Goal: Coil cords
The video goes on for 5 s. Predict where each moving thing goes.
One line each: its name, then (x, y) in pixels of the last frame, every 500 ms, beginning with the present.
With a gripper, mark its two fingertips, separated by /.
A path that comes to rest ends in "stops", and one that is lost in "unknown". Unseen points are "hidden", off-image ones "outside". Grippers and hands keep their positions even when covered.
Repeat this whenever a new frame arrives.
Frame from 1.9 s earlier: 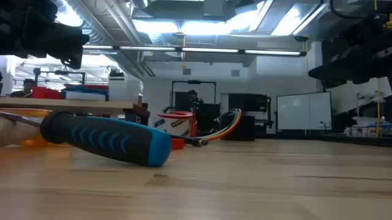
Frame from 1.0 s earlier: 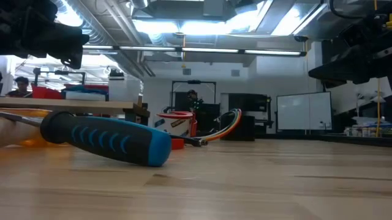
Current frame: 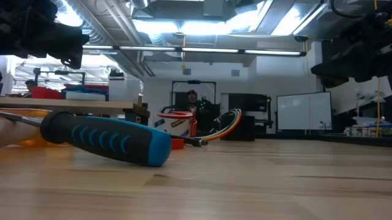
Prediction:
robot's right gripper: (314, 74)/(312, 75) (314, 70)/(312, 73) (308, 69)/(306, 71) (312, 58)/(307, 64) (304, 62)/(298, 74) (281, 41)/(277, 54) (235, 66)/(237, 75) (195, 85)/(204, 89) (191, 96)/(203, 101) (186, 114)/(200, 119) (183, 121)/(197, 127)

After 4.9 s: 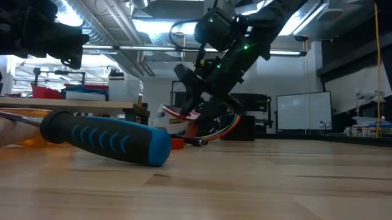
red and white wire package: (175, 122) (175, 119) (190, 109) (212, 104) (260, 117) (283, 129) (281, 131) (283, 131) stops
robot's left gripper: (88, 41)/(82, 37) (88, 41)/(82, 37) (88, 41)/(82, 37) (88, 41)/(82, 37) (88, 42)/(82, 37) (88, 42)/(82, 36) (88, 42)/(82, 37) (88, 42)/(82, 37) (88, 42)/(82, 37) (91, 28)/(86, 21) (101, 56)/(99, 50)
robot's right gripper: (182, 117)/(196, 124) (186, 125)/(193, 127) (184, 119)/(187, 120) (224, 91)/(226, 91) (274, 100)/(275, 98) (284, 126)/(285, 125) (280, 129)/(284, 125) (287, 129)/(292, 122) (292, 116)/(297, 108) (250, 74)/(257, 86) (204, 48)/(207, 68)

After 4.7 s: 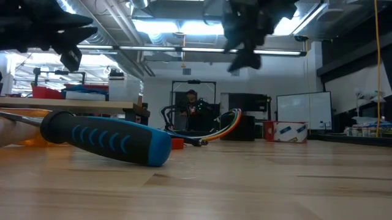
black spool: hidden hidden hidden hidden hidden hidden hidden hidden (127, 104) (138, 70) (148, 49)
green cord: hidden hidden hidden hidden hidden hidden hidden hidden (131, 104) (140, 74) (150, 52)
robot's left gripper: (98, 32)/(95, 26) (102, 76)/(102, 70) (92, 121)/(92, 121) (87, 127)/(92, 119) (85, 129)/(91, 118) (89, 124)/(95, 114) (91, 131)/(97, 120) (100, 122)/(101, 121) (124, 76)/(124, 76) (127, 62)/(127, 62) (136, 39)/(136, 39)
robot's right gripper: (224, 52)/(229, 70) (202, 62)/(207, 81) (195, 67)/(200, 85) (194, 66)/(199, 84) (186, 60)/(191, 78) (176, 52)/(183, 70) (173, 46)/(179, 65) (173, 45)/(179, 64) (173, 44)/(178, 63) (173, 38)/(177, 59) (169, 27)/(171, 49)

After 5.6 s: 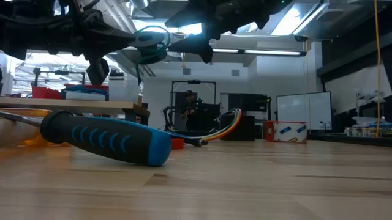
black spool: (148, 48) (148, 48) (146, 55) (150, 43) (156, 24) (162, 6) (185, 6) (183, 28) (171, 48) (157, 54) (140, 7)
green cord: (152, 50) (152, 50) (152, 50) (157, 51) (163, 51) (168, 52) (183, 51) (216, 65) (239, 76) (246, 82) (192, 65)
robot's left gripper: (136, 42)/(136, 42) (136, 42)/(136, 42) (132, 52)/(132, 52) (133, 30)/(133, 30) (130, 39)/(130, 39) outside outside (168, 23)/(168, 23) (167, 17)/(167, 17) (134, 51)/(134, 51) outside
robot's right gripper: (167, 25)/(170, 48) (166, 30)/(167, 37) (165, 29)/(165, 30) (164, 28)/(164, 28) (171, 40)/(171, 40) (171, 41)/(171, 41) (186, 54)/(186, 54) (217, 63)/(217, 63) (268, 90)/(268, 91) (270, 93)/(270, 94) (196, 65)/(196, 65)

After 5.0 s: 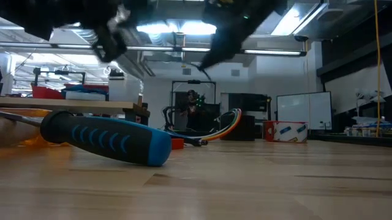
black spool: (140, 7) hidden (170, 1) (169, 42) (147, 69) (151, 16) hidden hidden (120, 115) (134, 133) (136, 136)
green cord: (193, 66) (183, 50) (229, 58) (260, 82) (253, 96) (214, 87) (195, 72) (190, 69) (186, 112) (181, 116) (195, 99)
robot's left gripper: outside outside outside (161, 29)/(161, 29) (138, 59)/(138, 59) (120, 2)/(120, 2) outside outside outside outside (125, 41)/(125, 41)
robot's right gripper: (200, 68)/(200, 68) (184, 47)/(184, 47) (241, 67)/(241, 67) (314, 90)/(314, 90) (319, 96)/(318, 96) (253, 98)/(253, 98) (192, 61)/(193, 61) (192, 69)/(192, 69) (209, 108)/(209, 109) (213, 97)/(213, 97) (234, 80)/(234, 80)

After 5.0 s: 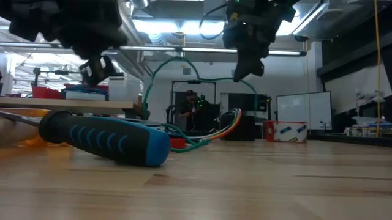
green cord: (196, 98) (203, 104) (209, 110) (214, 114) (214, 114) (214, 114) (214, 114) (214, 114) (214, 114) (214, 117) (212, 122)
black and blue screwdriver: (92, 137) (93, 138) (94, 138) (96, 138) (100, 138) (104, 138) (101, 138) (96, 138) (92, 139) (90, 139) (88, 139)
orange safety glasses: (29, 127) (29, 127) (28, 127) (27, 127) (28, 127) (30, 127) (27, 127) (23, 127) (21, 128) stops
robot's left gripper: (123, 47)/(123, 47) (116, 68)/(116, 68) (101, 97)/(101, 97) (102, 127)/(102, 127) (112, 127)/(115, 113) (110, 129)/(114, 113) (95, 129)/(98, 112) (123, 133)/(129, 120) (113, 132)/(117, 118) (118, 140)/(122, 125) (127, 129)/(127, 128)
robot's right gripper: (236, 80)/(236, 80) (240, 78)/(241, 83) (245, 55)/(247, 70) (255, 45)/(254, 63) (255, 45)/(254, 64) (257, 42)/(255, 61) (257, 41)/(255, 61) (257, 41)/(255, 61) (256, 41)/(254, 60) stops

